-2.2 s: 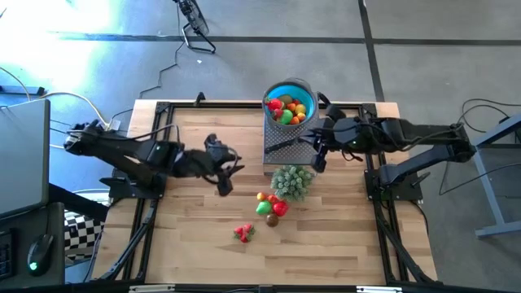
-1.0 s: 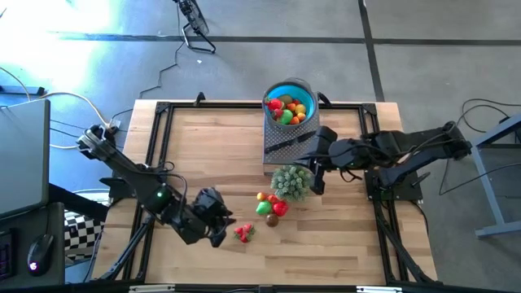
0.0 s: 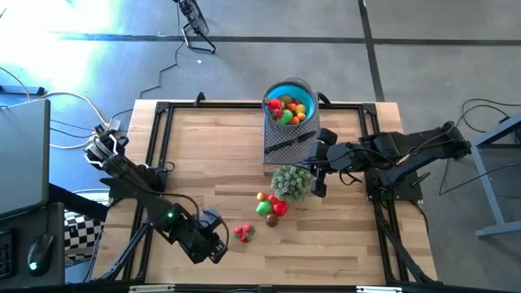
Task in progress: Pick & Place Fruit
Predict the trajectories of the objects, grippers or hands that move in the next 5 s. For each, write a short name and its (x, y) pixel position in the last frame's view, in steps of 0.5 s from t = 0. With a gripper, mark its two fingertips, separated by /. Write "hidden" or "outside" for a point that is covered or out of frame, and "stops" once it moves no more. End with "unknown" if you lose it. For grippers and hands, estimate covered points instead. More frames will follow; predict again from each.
robot's left gripper: (222, 241)/(222, 242) (226, 236)/(226, 237) (228, 232)/(228, 232) (227, 233)/(228, 234) (223, 230)/(231, 236) (222, 228)/(233, 237) (222, 233)/(232, 242) (227, 236)/(238, 244) stops

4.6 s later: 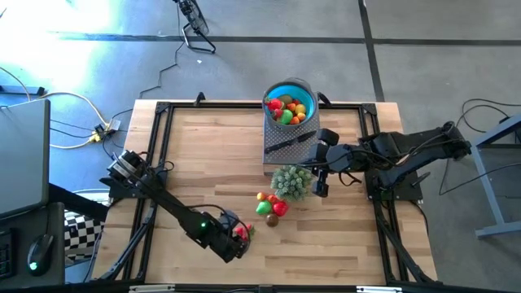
red toy strawberry: (239, 232) (239, 232) (239, 232) (241, 233) (238, 233) (236, 230) (238, 215) (243, 194) (247, 165) (254, 137) (260, 117)
robot's left gripper: (231, 234)/(241, 242) (231, 235)/(241, 242) (235, 235)/(238, 237) (237, 236)/(237, 237) (235, 235)/(235, 235) (231, 233)/(231, 233) (233, 220)/(233, 220) (239, 197)/(239, 198) (242, 167)/(242, 167) (250, 137)/(250, 137) (259, 117)/(259, 117)
robot's right gripper: (299, 165)/(299, 165) (299, 165)/(299, 165) (299, 165)/(299, 165) (299, 165)/(299, 165) (299, 165)/(299, 165) (301, 165)/(301, 165) (301, 165)/(301, 165) (301, 166)/(301, 165) (297, 155)/(297, 155) (285, 125)/(285, 125) (285, 122)/(285, 121)

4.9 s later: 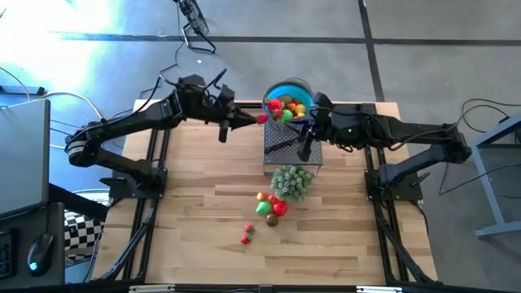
red toy strawberry: (260, 119) (263, 112) (264, 108) (264, 109) (264, 110) (265, 110) stops
robot's left gripper: (257, 121)/(257, 121) (263, 110)/(263, 110) (263, 110)/(263, 110) (262, 112)/(262, 112) (262, 112)/(262, 113) (262, 113)/(262, 113) (262, 113)/(262, 113) (267, 113)/(267, 113) stops
robot's right gripper: (285, 123)/(285, 123) (286, 113)/(286, 113) (284, 108)/(284, 108) (277, 106)/(278, 99) (275, 113)/(278, 94) (266, 123)/(265, 104) (266, 122)/(264, 104) (265, 120)/(264, 103) (265, 120)/(264, 103) (265, 118)/(264, 105) (265, 115)/(264, 108)

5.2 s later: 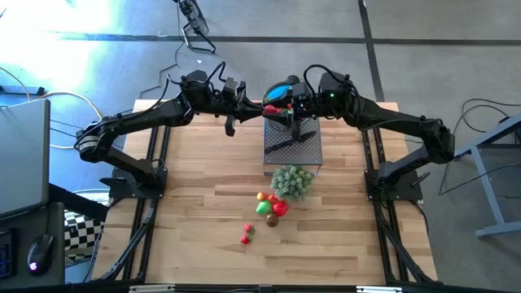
red toy strawberry: (269, 109) (269, 107) (269, 108) (275, 98) (290, 93) (294, 97) (294, 102) (294, 106) stops
robot's left gripper: (267, 112)/(267, 112) (267, 107)/(267, 108) (268, 103)/(267, 111) (261, 93)/(261, 100) (260, 91)/(260, 98) (260, 91)/(260, 98) (260, 92)/(260, 99) (260, 92)/(260, 99) (261, 96)/(261, 102) (260, 113)/(260, 120) (259, 130)/(259, 138)
robot's right gripper: (264, 114)/(264, 105) (264, 113)/(264, 105) (264, 113)/(264, 106) (269, 99)/(271, 93) (285, 98)/(289, 93) (289, 100)/(293, 95) (284, 105)/(289, 100) (284, 106)/(292, 97) (289, 112)/(292, 106) (293, 126)/(293, 126) (292, 140)/(292, 140)

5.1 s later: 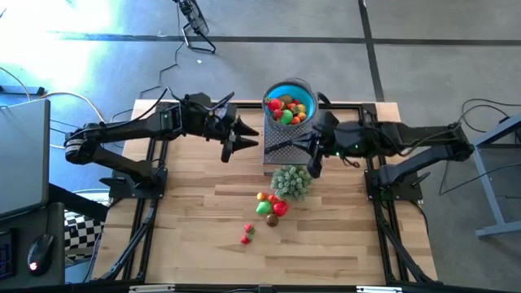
robot's left gripper: (259, 135)/(259, 143) (252, 166)/(254, 175) (245, 204)/(248, 213) (246, 222)/(250, 231) (242, 225)/(246, 234) (242, 230)/(246, 240) (243, 239)/(247, 248) (239, 240)/(243, 248) (240, 237)/(244, 245) (247, 235)/(251, 243) (249, 235)/(252, 244)
robot's right gripper: (293, 143)/(293, 143) (296, 157)/(296, 157) (299, 162)/(299, 162) (299, 162)/(299, 162) (299, 162)/(300, 162) (300, 162)/(300, 162) (301, 160)/(301, 159) (300, 155)/(300, 155) stops

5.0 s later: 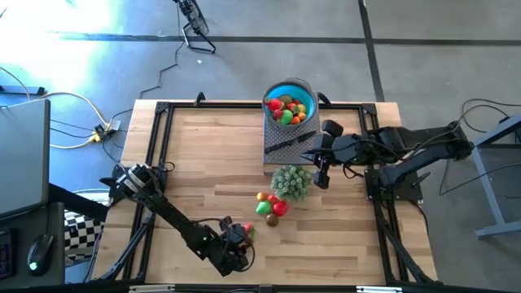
red toy strawberry: (245, 239) (246, 239) (249, 233) (254, 219) (260, 204) (267, 154) (265, 138) (262, 126) stops
robot's left gripper: (249, 235)/(252, 244) (249, 237)/(251, 244) (248, 240)/(250, 247) (252, 238)/(254, 245) (263, 202)/(265, 209) (270, 154)/(272, 160) (270, 136)/(269, 142) (266, 124)/(265, 130) stops
robot's right gripper: (300, 155)/(300, 155) (300, 155)/(300, 155) (300, 157)/(300, 157) (301, 172)/(301, 172) (306, 168)/(306, 168) (297, 150)/(297, 150) (280, 127)/(280, 126) (273, 129)/(277, 117) (262, 131)/(265, 120) (262, 128)/(264, 119) (263, 123)/(263, 123)

